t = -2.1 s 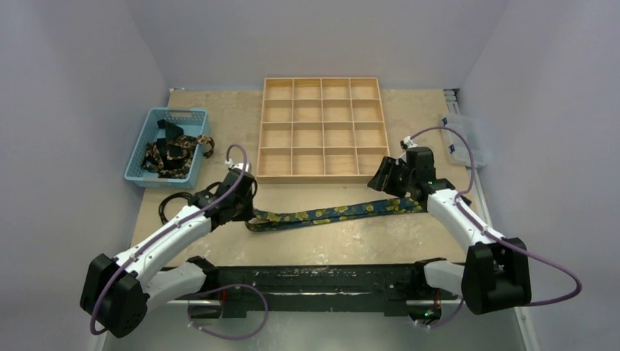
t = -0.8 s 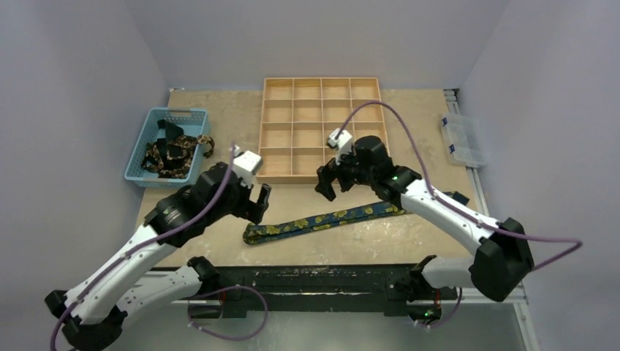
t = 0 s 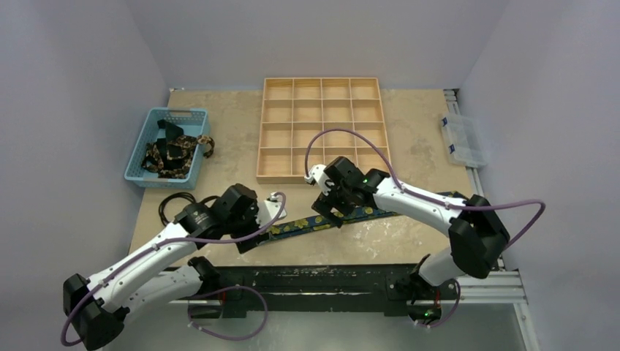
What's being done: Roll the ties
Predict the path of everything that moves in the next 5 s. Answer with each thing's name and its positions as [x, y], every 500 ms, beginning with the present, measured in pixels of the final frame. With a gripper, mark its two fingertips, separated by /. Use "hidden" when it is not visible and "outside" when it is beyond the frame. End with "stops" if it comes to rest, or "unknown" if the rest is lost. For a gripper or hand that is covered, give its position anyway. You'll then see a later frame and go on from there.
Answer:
navy tie with yellow flowers: [359, 213] [359, 213] [384, 200] stops
robot's left gripper: [245, 214]/[256, 241] [253, 215]/[259, 236] [252, 196]/[260, 213] [258, 173]/[271, 189] [265, 170]/[278, 185] [269, 169]/[281, 184] [265, 182]/[276, 197] [262, 172]/[275, 187] [251, 154]/[283, 160] [262, 196]/[283, 188] [276, 196]/[289, 192]
robot's right gripper: [332, 220]/[346, 197] [349, 221]/[361, 205] [376, 205]/[387, 198] [369, 195]/[391, 182] [346, 192]/[360, 182] [343, 182]/[359, 176] [348, 183]/[365, 177] [348, 184]/[365, 178] [347, 179]/[374, 170] stops

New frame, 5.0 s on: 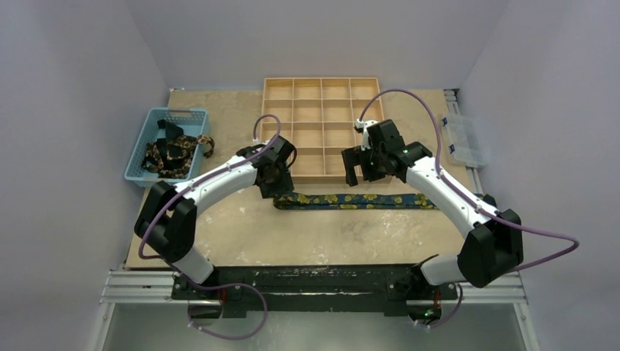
robot's left gripper: [276, 196]/[289, 192] [282, 195]/[284, 195] [278, 193]/[279, 193] [267, 222]/[268, 222] [270, 217]/[274, 216] [267, 223]/[280, 218] [279, 237]/[279, 237] [287, 225]/[288, 224] [283, 221]/[284, 221] [285, 220]/[285, 219] [281, 220]/[288, 217]
robot's right gripper: [348, 180]/[375, 172] [348, 181]/[375, 174] [345, 184]/[371, 176] [338, 195]/[358, 188] [324, 208]/[338, 201] [319, 205]/[329, 201] [300, 204]/[304, 203] [297, 209]/[300, 207] [295, 197]/[298, 195] [295, 205]/[297, 204] [297, 197]/[302, 193]

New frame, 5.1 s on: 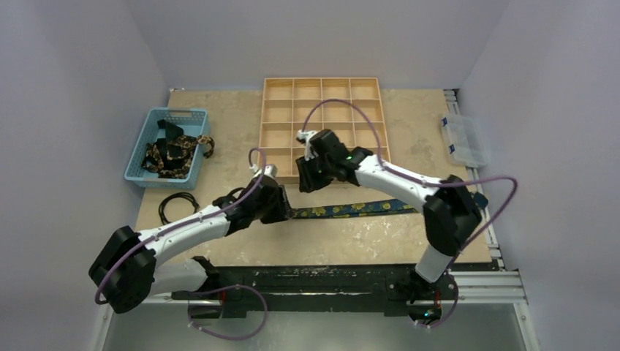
robot's left gripper: [283, 215]/[293, 213] [309, 191]/[318, 210] [333, 196]/[337, 223] [345, 194]/[349, 216] [353, 206]/[354, 215] [345, 194]/[350, 217] [254, 186]/[283, 191] [251, 205]/[274, 211] [258, 192]/[269, 196] [263, 192]/[274, 194] [269, 198]/[275, 199]
robot's right gripper: [301, 188]/[308, 185] [337, 139]/[365, 145] [349, 104]/[379, 113] [346, 112]/[376, 119] [345, 116]/[376, 122] [344, 115]/[374, 121] [330, 142]/[351, 145] [299, 194]/[306, 194] [288, 204]/[291, 205] [288, 212]/[290, 212] [290, 218]/[292, 218]

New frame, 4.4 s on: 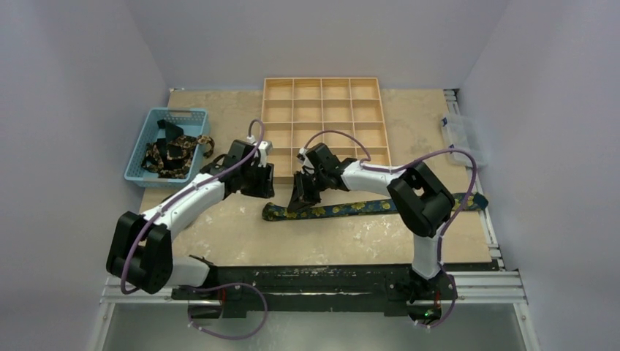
robot's left gripper: [262, 192]/[273, 194] [269, 197]/[275, 198] [268, 212]/[273, 213] [264, 205]/[277, 206] [263, 218]/[268, 217] [263, 221]/[266, 220] [257, 218]/[269, 215] [260, 214]/[266, 212] [272, 211]/[275, 210] [278, 216]/[279, 215] [279, 216]/[280, 216]

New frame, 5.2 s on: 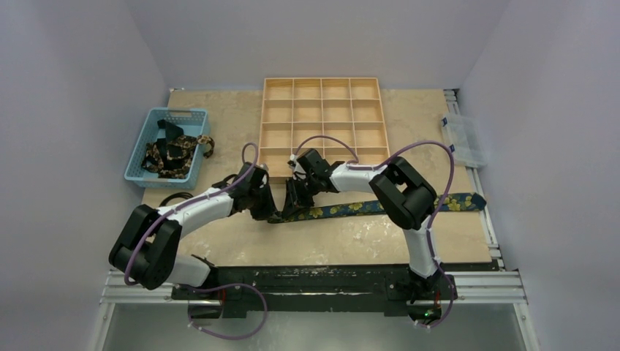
robot's left gripper: [279, 217]/[280, 216] [265, 206]/[273, 203] [269, 214]/[272, 213] [278, 213]/[280, 213] [279, 214]/[280, 214] [279, 216]/[280, 215] [279, 216]/[280, 216] [276, 216]/[281, 216] [258, 194]/[277, 209] [260, 209]/[267, 228] [272, 214]/[275, 231]

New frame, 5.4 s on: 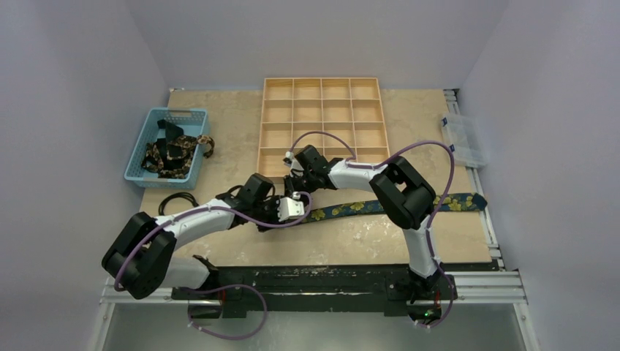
robot's left gripper: [277, 216]/[279, 226] [279, 215]/[279, 222] [279, 215]/[279, 221] [278, 214]/[279, 221] [278, 210]/[279, 221] [275, 213]/[277, 226] [282, 191]/[289, 211] [270, 214]/[283, 221] [275, 216]/[284, 214] [281, 213]/[288, 211] [286, 216]/[287, 215]
robot's right gripper: [281, 214]/[282, 214] [282, 211]/[286, 211] [281, 211]/[286, 211] [283, 216]/[285, 216] [284, 216]/[285, 216] [286, 216]/[287, 216] [290, 216]/[291, 216] [295, 216]/[295, 217] stops

